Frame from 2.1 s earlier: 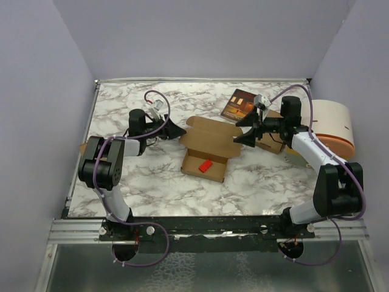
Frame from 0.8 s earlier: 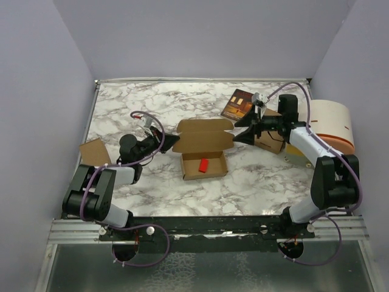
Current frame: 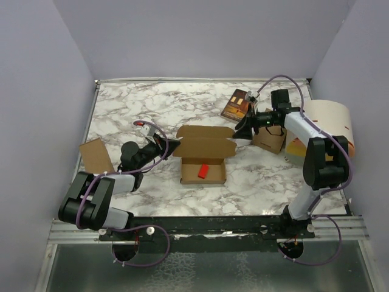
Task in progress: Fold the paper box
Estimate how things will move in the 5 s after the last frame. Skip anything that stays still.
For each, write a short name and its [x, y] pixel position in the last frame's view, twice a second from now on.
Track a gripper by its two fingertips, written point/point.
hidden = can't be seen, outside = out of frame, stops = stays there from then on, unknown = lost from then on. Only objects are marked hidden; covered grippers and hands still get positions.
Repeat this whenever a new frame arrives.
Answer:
brown cardboard box: [204, 153] [204, 153] [204, 153] [204, 153] [204, 151] [205, 152] [206, 152] [206, 152] [207, 144] [207, 137] [207, 131]
small red block: [203, 171] [203, 171] [203, 171] [203, 171] [204, 168] [206, 168] [207, 169] [207, 169] [209, 161] [208, 153] [207, 145]
robot's left gripper: [180, 141]/[180, 141] [179, 141]/[179, 141] [179, 140]/[179, 140] [179, 140]/[179, 140] [178, 139]/[184, 142] [175, 129]/[184, 134] [175, 135]/[183, 141] [182, 142]/[183, 143] [185, 142]/[185, 142] [182, 131]/[182, 131] [184, 125]/[184, 125]
robot's right gripper: [233, 136]/[235, 128] [228, 142]/[229, 138] [228, 143]/[228, 140] [228, 143]/[228, 142] [228, 142]/[228, 141] [230, 142]/[230, 141] [230, 142]/[230, 142] [230, 143]/[230, 142] [230, 137]/[231, 136] [224, 126]/[224, 125] [223, 114]/[224, 114]

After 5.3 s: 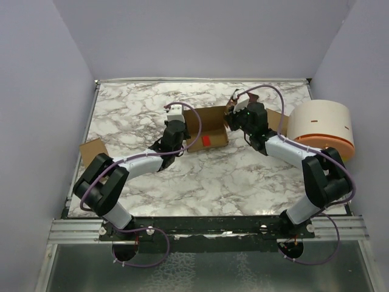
brown cardboard box: [206, 128] [205, 130] [204, 132] [204, 135] [204, 137] [205, 139] [205, 141] stops
robot's left gripper: [185, 124]/[185, 124] [185, 124]/[185, 124] [186, 126]/[186, 126] [186, 130]/[186, 130] [186, 132]/[186, 132] [186, 136]/[186, 136] [183, 143]/[189, 143] [178, 147]/[191, 149] [175, 122]/[184, 124] [194, 127]/[197, 128] [194, 139]/[197, 139]
robot's right gripper: [224, 117]/[225, 116] [223, 120]/[224, 119] [223, 123]/[225, 123] [223, 128]/[225, 127] [222, 130]/[224, 129] [223, 137]/[225, 136] [223, 138]/[225, 137] [223, 138]/[225, 137] [223, 138]/[225, 137] [223, 138]/[226, 137] [226, 142]/[231, 139]

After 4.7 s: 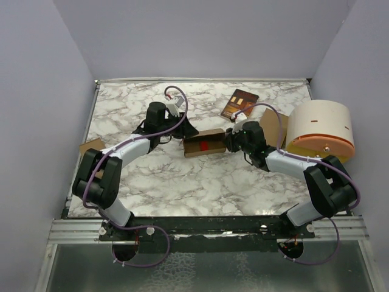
brown cardboard box: [205, 143] [206, 144] [206, 145] [206, 146] [208, 148] stops
robot's left gripper: [195, 132]/[198, 132] [195, 139]/[198, 140] [195, 140]/[198, 140] [196, 141]/[199, 141] [196, 143]/[199, 143] [197, 145]/[200, 146] [197, 141]/[201, 141] [193, 141]/[197, 142] [178, 137]/[187, 139] [172, 148]/[186, 148] [177, 153]/[189, 150]
robot's right gripper: [224, 141]/[227, 139] [228, 144]/[234, 139] [237, 161]/[242, 152] [221, 152]/[222, 142] [213, 148]/[213, 145] [217, 150]/[218, 147] [219, 148]/[221, 145] [220, 147]/[222, 143] [220, 143]/[223, 137] [223, 137]/[228, 134] [224, 139]/[227, 138]

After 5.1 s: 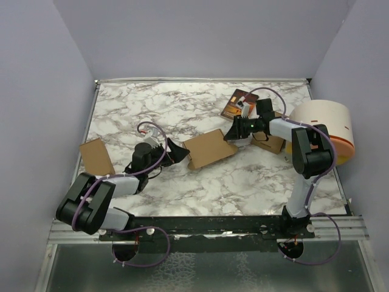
brown cardboard box: [210, 149] [210, 148] [210, 148] [210, 148] [210, 148] [211, 147] [209, 148] [204, 147] [198, 144] stops
robot's left gripper: [177, 154]/[189, 151] [183, 157]/[195, 153] [185, 155]/[197, 150] [186, 155]/[197, 148] [189, 153]/[198, 146] [191, 152]/[197, 147] [189, 150]/[194, 145] [184, 149]/[189, 141] [181, 150]/[185, 141] [183, 151]/[187, 141] [185, 151]/[188, 141]
robot's right gripper: [224, 139]/[227, 138] [227, 138]/[228, 138] [226, 138]/[228, 138] [226, 138]/[228, 138] [227, 138]/[228, 138] [226, 139]/[230, 138] [229, 133]/[233, 129] [227, 146]/[229, 125] [212, 162]/[210, 138] [204, 161]/[203, 140] [204, 152]/[204, 139]

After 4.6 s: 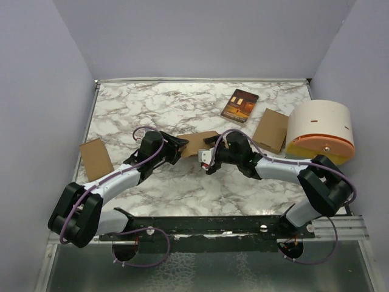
brown cardboard box: [199, 144] [200, 144] [198, 143] [200, 136] [202, 140] [200, 149] [199, 149] [199, 141] [200, 136] [201, 133] [198, 142]
robot's left gripper: [184, 151]/[187, 141] [185, 150]/[188, 140] [183, 150]/[187, 136] [173, 146]/[180, 134] [168, 139]/[179, 134] [167, 147]/[180, 143] [172, 159]/[184, 153] [176, 151]/[183, 146] [182, 144]/[185, 140] [184, 142]/[186, 137] [174, 148]/[182, 142]
robot's right gripper: [204, 160]/[203, 139] [204, 151]/[204, 139] [203, 152]/[204, 140] [206, 142]/[209, 131] [202, 143]/[204, 139] [198, 150]/[200, 152] [197, 149]/[199, 152] [198, 140]/[198, 144] [199, 134]/[198, 139] [200, 133]/[199, 137] [200, 142]/[201, 145]

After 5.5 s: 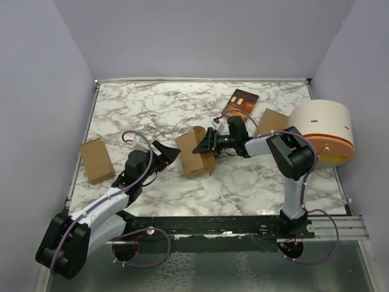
brown cardboard box: [195, 153] [198, 154] [198, 153] [199, 154] [200, 155] stops
robot's left gripper: [170, 156]/[179, 150] [169, 159]/[180, 153] [167, 156]/[179, 152] [173, 157]/[175, 157] [185, 146]/[186, 146] [178, 141]/[181, 141] [171, 145]/[182, 144] [177, 145]/[180, 145] [185, 150]/[187, 150] [185, 151]/[188, 151] [180, 148]/[183, 148]
robot's right gripper: [194, 151]/[198, 155] [195, 149]/[207, 151] [209, 147]/[221, 140] [214, 152]/[216, 149] [207, 165]/[207, 160] [219, 181]/[213, 159] [217, 187]/[211, 172] [212, 165]/[212, 163] [206, 160]/[206, 159] [209, 161]/[209, 159] [216, 171]/[214, 164]

